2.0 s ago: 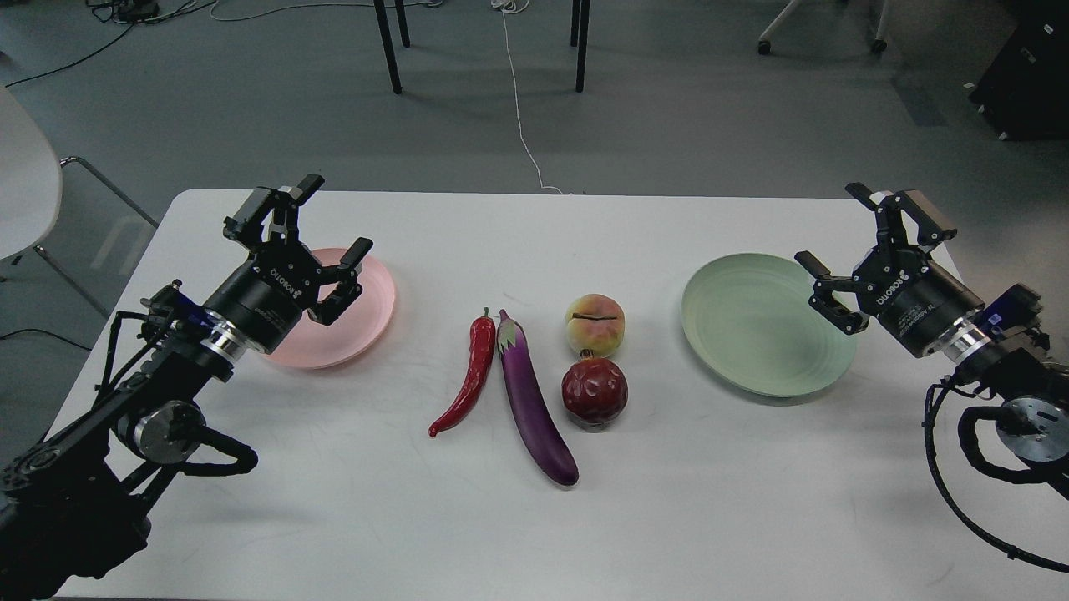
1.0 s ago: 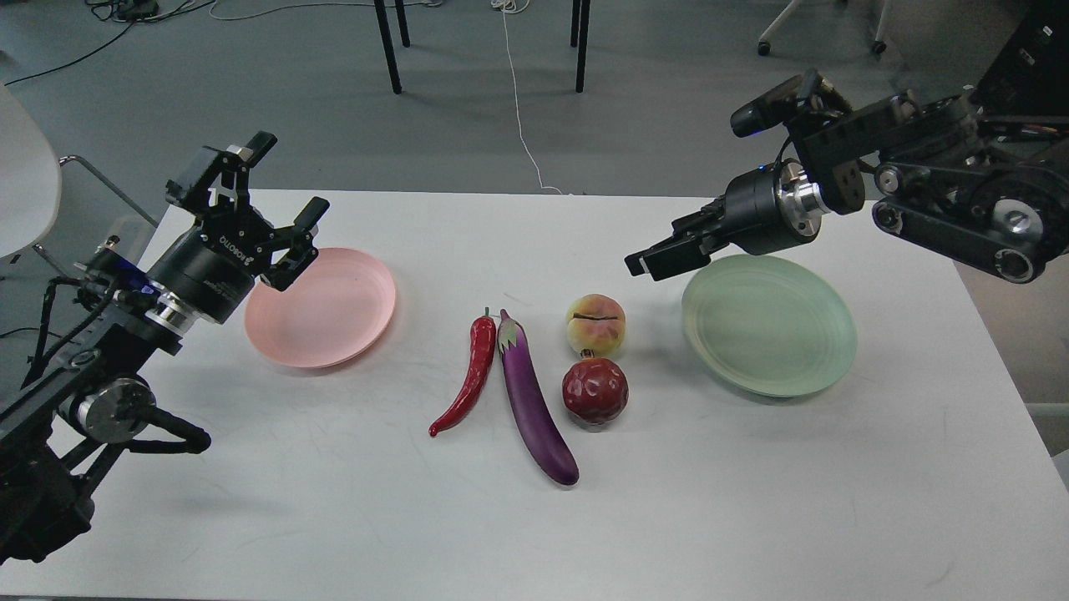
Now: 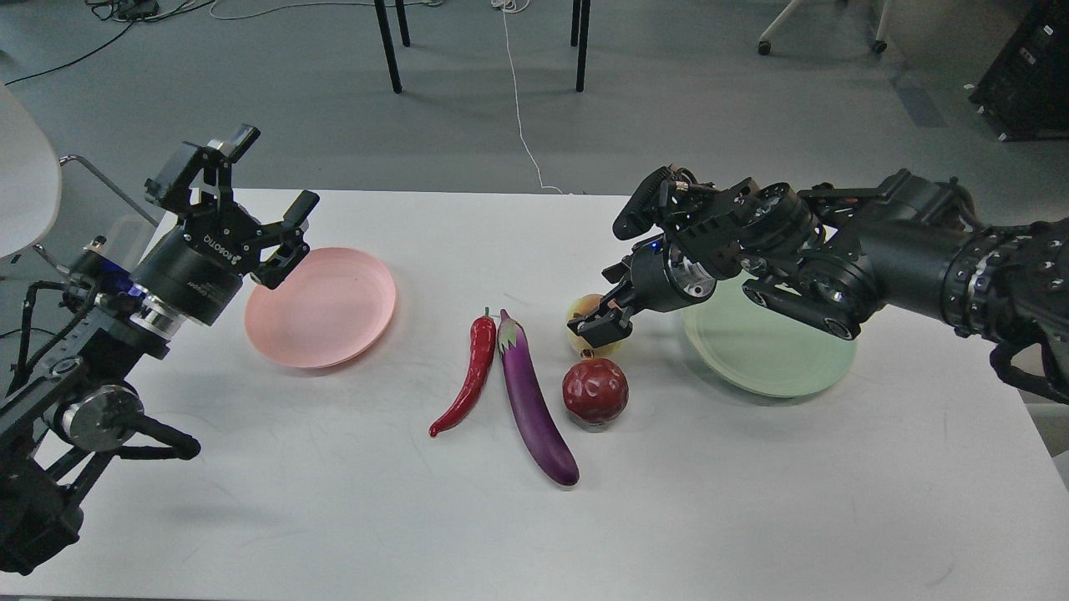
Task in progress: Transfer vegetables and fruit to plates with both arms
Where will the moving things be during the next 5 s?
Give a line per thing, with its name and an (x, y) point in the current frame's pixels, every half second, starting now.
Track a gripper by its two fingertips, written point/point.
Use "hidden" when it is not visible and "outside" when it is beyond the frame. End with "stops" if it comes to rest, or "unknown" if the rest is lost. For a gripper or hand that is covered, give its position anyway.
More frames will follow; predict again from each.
yellow-pink peach: (595, 326) (595, 326) (595, 326) (595, 324) (641, 305) (762, 278) (782, 282) (773, 293) (760, 289) hidden hidden
robot's left gripper: (257, 133)/(317, 195) (247, 127)/(309, 189) (234, 134)/(297, 196) (230, 132)/(294, 194) (232, 131)/(295, 193) (247, 136)/(310, 198) stops
robot's right gripper: (575, 330)/(607, 284) (571, 332)/(604, 286) (560, 336)/(592, 292) (572, 342)/(597, 307) (604, 288)/(624, 264) (763, 271)/(788, 251) (760, 291)/(792, 265) (750, 297)/(794, 263) (687, 262)/(728, 223) (609, 371)/(639, 324) (573, 395)/(602, 347)

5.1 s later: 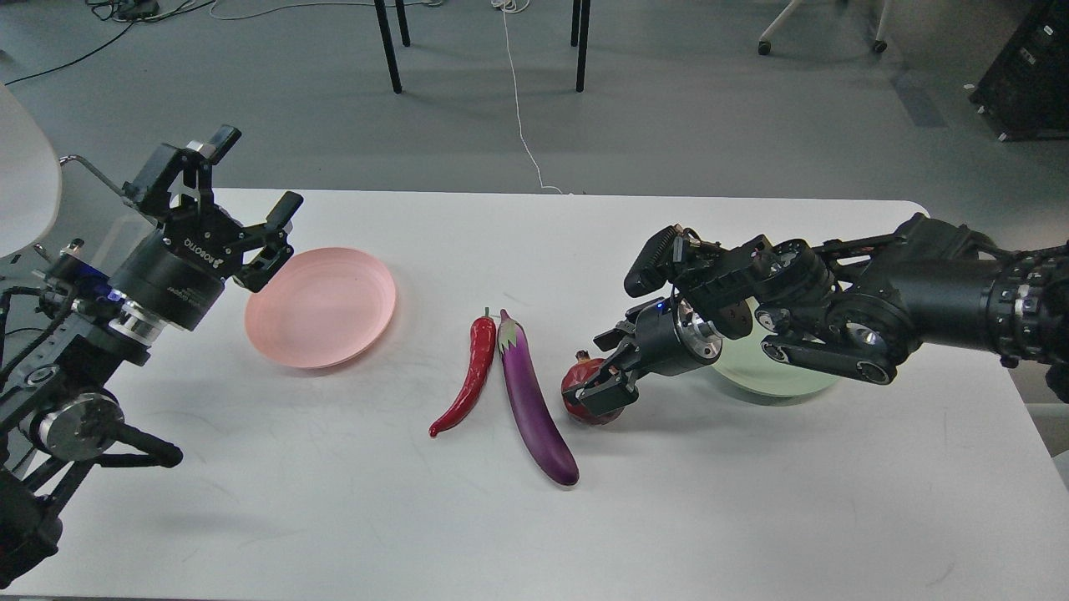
dark red pomegranate: (595, 389) (630, 346) (681, 288) (795, 323) (804, 343) (806, 347) (800, 343) stops
robot's left gripper: (238, 134)/(300, 197) (235, 134)/(298, 196) (237, 135)/(299, 197) (246, 136)/(308, 198) (245, 133)/(307, 195) (287, 127)/(332, 189) (490, 256)/(461, 261) (521, 351)/(471, 321) (495, 388)/(448, 352) (486, 393)/(450, 367) (473, 386)/(461, 377)
robot's right gripper: (568, 399)/(597, 352) (567, 400)/(580, 378) (649, 291)/(666, 269) (766, 336)/(798, 295) (754, 303)/(794, 262) (782, 87)/(794, 142) (882, 129)/(825, 194) (879, 151)/(822, 213) (884, 151)/(826, 213) stops

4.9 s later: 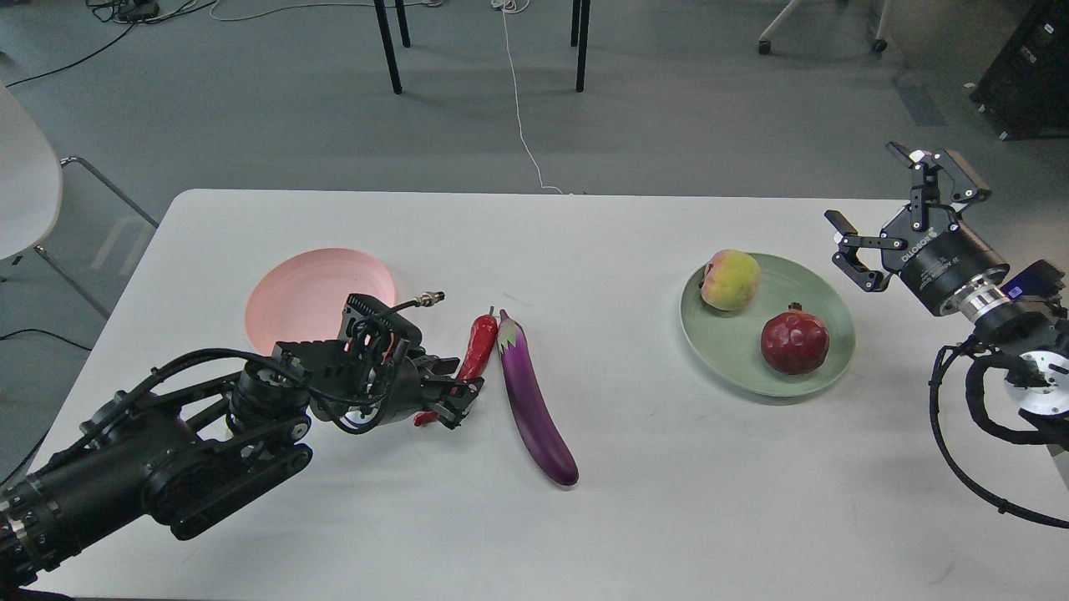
red chili pepper: (466, 371) (466, 327) (322, 281) (315, 295) stops
long purple eggplant: (531, 402) (529, 404) (534, 404) (534, 404) (534, 404) (534, 404) (534, 404) (534, 404) (526, 400) (421, 352) (304, 306)
robot's left gripper: (476, 390)/(459, 377) (473, 356)/(462, 348) (336, 296)/(317, 290) (332, 297)/(274, 279) (508, 294)/(451, 268) (589, 323)/(528, 299) (572, 360)/(513, 338) (553, 376)/(496, 356) (529, 384)/(521, 381) (426, 301)/(419, 298) (326, 293)/(307, 285)
robot's right gripper: (890, 146)/(831, 208) (891, 146)/(832, 208) (887, 150)/(829, 212) (887, 160)/(829, 220) (889, 162)/(832, 222) (897, 160)/(838, 220) (909, 165)/(850, 225) (921, 168)/(861, 228) (927, 172)/(867, 232) (928, 174)/(868, 233) (923, 185)/(864, 244)

